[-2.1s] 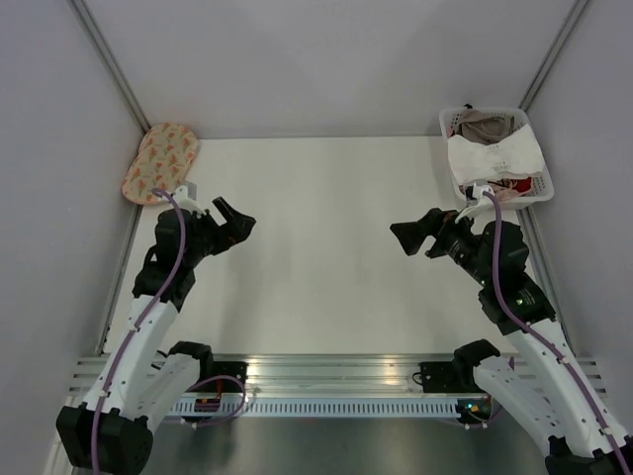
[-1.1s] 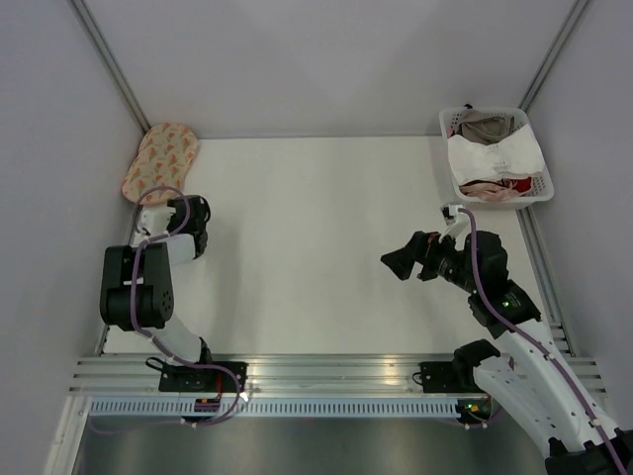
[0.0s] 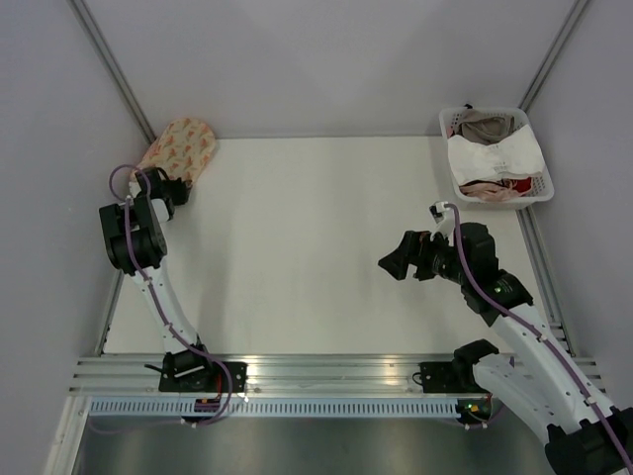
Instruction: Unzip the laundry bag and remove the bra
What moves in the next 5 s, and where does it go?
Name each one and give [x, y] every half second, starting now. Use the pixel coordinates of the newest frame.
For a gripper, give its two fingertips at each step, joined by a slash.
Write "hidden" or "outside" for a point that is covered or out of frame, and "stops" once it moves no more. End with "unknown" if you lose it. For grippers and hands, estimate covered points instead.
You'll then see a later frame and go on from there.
floral mesh laundry bag: [176, 156] [262, 189] [317, 234] [326, 244] [324, 245] [315, 249] [296, 261] [297, 258] [304, 252] [305, 249] [318, 237]
robot's left gripper: [192, 183]/[192, 183] [253, 213]/[253, 212] [304, 262]/[304, 262] [300, 266]/[300, 266] [298, 268]/[303, 263] [271, 278]/[288, 266] [270, 313]/[281, 293] [291, 286]/[303, 265] [308, 264]/[310, 262] [307, 259]/[307, 259] [320, 246]/[320, 246]
robot's right gripper: [380, 261]/[405, 258] [374, 244]/[399, 246] [362, 252]/[381, 260] [373, 263]/[397, 271] [358, 262]/[358, 262] [355, 264]/[355, 264] [335, 274]/[335, 274] [335, 274]/[335, 274] [343, 271]/[343, 271] [344, 278]/[365, 279] [331, 299]/[353, 291]

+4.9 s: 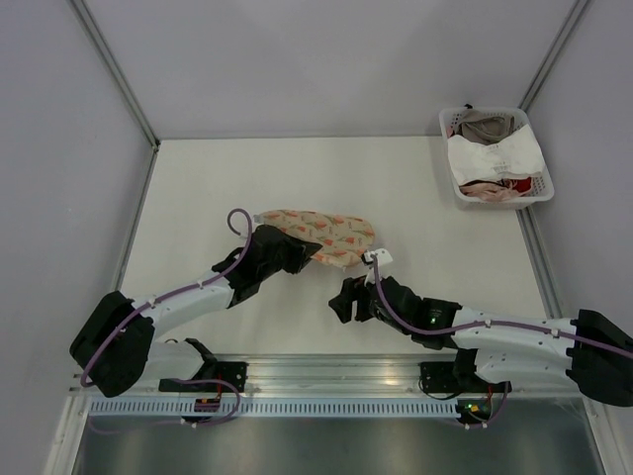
floral mesh laundry bag: [318, 237] [319, 240] [320, 242] [321, 246] [323, 244] [325, 243] [329, 244] [346, 248] [379, 251] [374, 251] [367, 251]
robot's left gripper: [319, 246]/[319, 246] [321, 250]/[321, 249] [320, 252]/[320, 252] [313, 256]/[313, 256] [319, 256]/[319, 256] [321, 256]/[322, 255] [323, 256]/[323, 256] [333, 249]/[333, 249] [320, 240]/[341, 229] [304, 295]/[322, 279] [325, 284]/[343, 265]
robot's right gripper: [330, 301]/[352, 293] [329, 279]/[347, 273] [345, 273]/[345, 273] [356, 284]/[369, 280] [319, 299]/[336, 291] [333, 280]/[339, 279] [351, 281]/[351, 281] [373, 293]/[373, 293] [377, 296]/[377, 296] [344, 297]/[344, 297] [331, 299]/[331, 299]

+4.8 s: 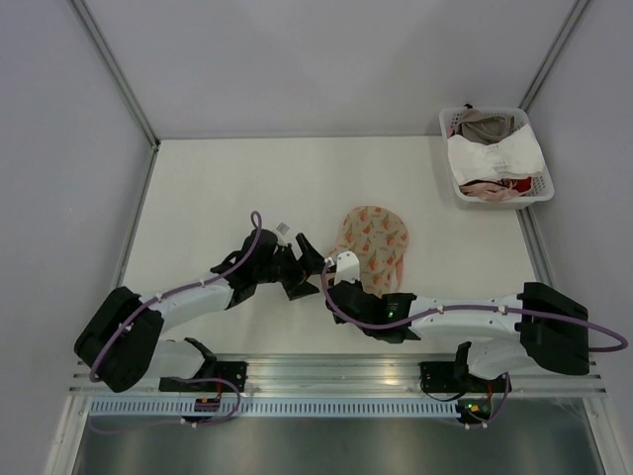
floral mesh laundry bag: [369, 252] [362, 249] [355, 246] [346, 240] [344, 240] [335, 255] [328, 266] [329, 262] [340, 252] [353, 243] [350, 246]
black bra: hidden hidden hidden hidden [343, 243] hidden hidden [327, 261] [337, 253] [349, 243] [347, 245]
robot's left gripper: [319, 288]/[336, 269] [336, 277]/[336, 276] [315, 261]/[315, 261] [312, 261]/[313, 260] [286, 252]/[313, 246] [281, 312]/[300, 293] [282, 297]/[296, 273] [290, 283]/[290, 283] [302, 258]/[302, 258] [312, 245]/[313, 244] [289, 253]/[312, 241]
robot's right gripper: [332, 299]/[332, 299] [332, 300]/[332, 300] [340, 308]/[340, 308] [372, 282]/[372, 282] [363, 282]/[363, 282] [306, 305]/[306, 305] [300, 308]/[300, 308] [304, 299]/[304, 299] [337, 291]/[337, 291] [377, 261]/[377, 261] [362, 269]/[362, 269]

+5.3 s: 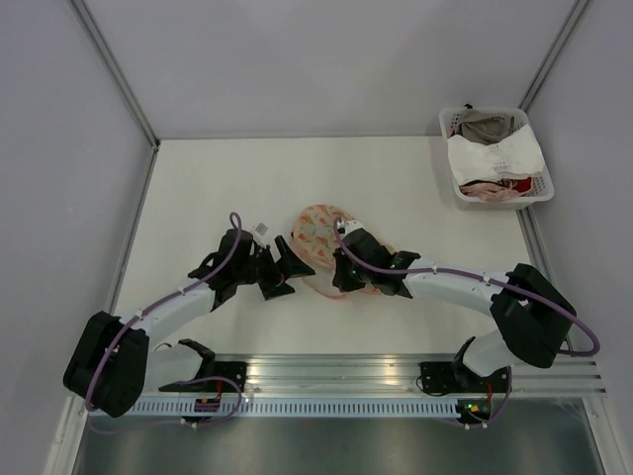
floral mesh laundry bag: [343, 250] [335, 259] [332, 258] [336, 245] [344, 234] [343, 231] [333, 237] [331, 242] [334, 241] [338, 249] [338, 252]
robot's left gripper: [295, 288]/[313, 271] [312, 279]/[329, 261] [321, 265]/[324, 261] [311, 248]/[312, 247] [315, 239]/[329, 232] [295, 263]/[317, 252] [306, 286]/[326, 269] [319, 264]/[322, 261] [318, 256]/[318, 256] [317, 266]/[317, 266] [315, 269]/[315, 269]
robot's right gripper: [335, 282]/[335, 282] [320, 291]/[320, 291] [325, 291]/[325, 291] [338, 303]/[338, 303] [374, 290]/[374, 290] [346, 285]/[346, 285] [327, 291]/[327, 291] [320, 299]/[320, 299] [335, 300]/[335, 300] [383, 277]/[383, 277] [345, 287]/[358, 281]

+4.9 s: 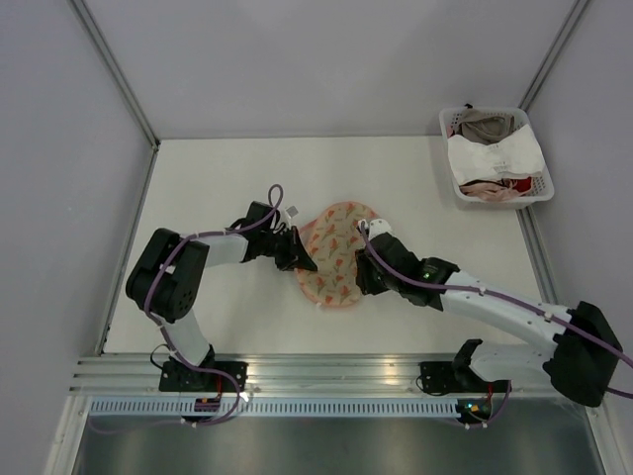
floral mesh laundry bag: [338, 253] [337, 246] [339, 243] [339, 243] [338, 243] [336, 249] [336, 249] [337, 244] [339, 245] [339, 244] [337, 238]
robot's left gripper: [316, 269]/[316, 269] [324, 261]/[324, 261] [327, 262]/[327, 262] [327, 262]/[327, 262] [325, 258]/[325, 258] [313, 256]/[313, 256] [314, 260]/[314, 260] [319, 254]/[319, 254] stops
robot's right gripper: [357, 282]/[365, 279] [331, 307]/[349, 298] [338, 291]/[359, 285] [356, 285]/[358, 285] [359, 286]/[359, 286] [387, 290]/[387, 290] [348, 302]/[364, 295] [329, 308]/[346, 300] [337, 291]/[337, 291] [354, 298]/[354, 298] [380, 284]/[380, 284]

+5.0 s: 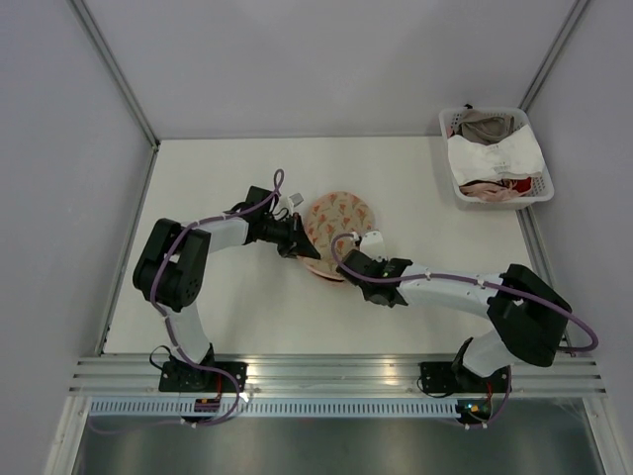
floral mesh laundry bag: [337, 237] [338, 241] [338, 244] [338, 244] [338, 244] [338, 244] [338, 244] [341, 244] [347, 244] [357, 242] [380, 242]
black bra: [337, 240] [338, 242] hidden hidden hidden hidden hidden hidden hidden [350, 246] [350, 246]
robot's left gripper: [319, 258]/[319, 258] [310, 269]/[328, 259] [279, 264]/[302, 255] [266, 272]/[288, 260] [263, 277]/[285, 264] [268, 276]/[289, 264] [260, 267]/[281, 254] [251, 273]/[271, 258] [248, 274]/[267, 260] [272, 270]/[292, 256] [304, 262]/[323, 251]
robot's right gripper: [379, 285]/[379, 285] [385, 277]/[398, 274] [345, 287]/[369, 274] [316, 287]/[333, 274] [322, 280]/[322, 280] [349, 249]/[349, 249] [329, 271]/[345, 262] [303, 257]/[318, 249] [328, 258]/[328, 258] [383, 209]/[383, 209] [420, 206]/[450, 212]

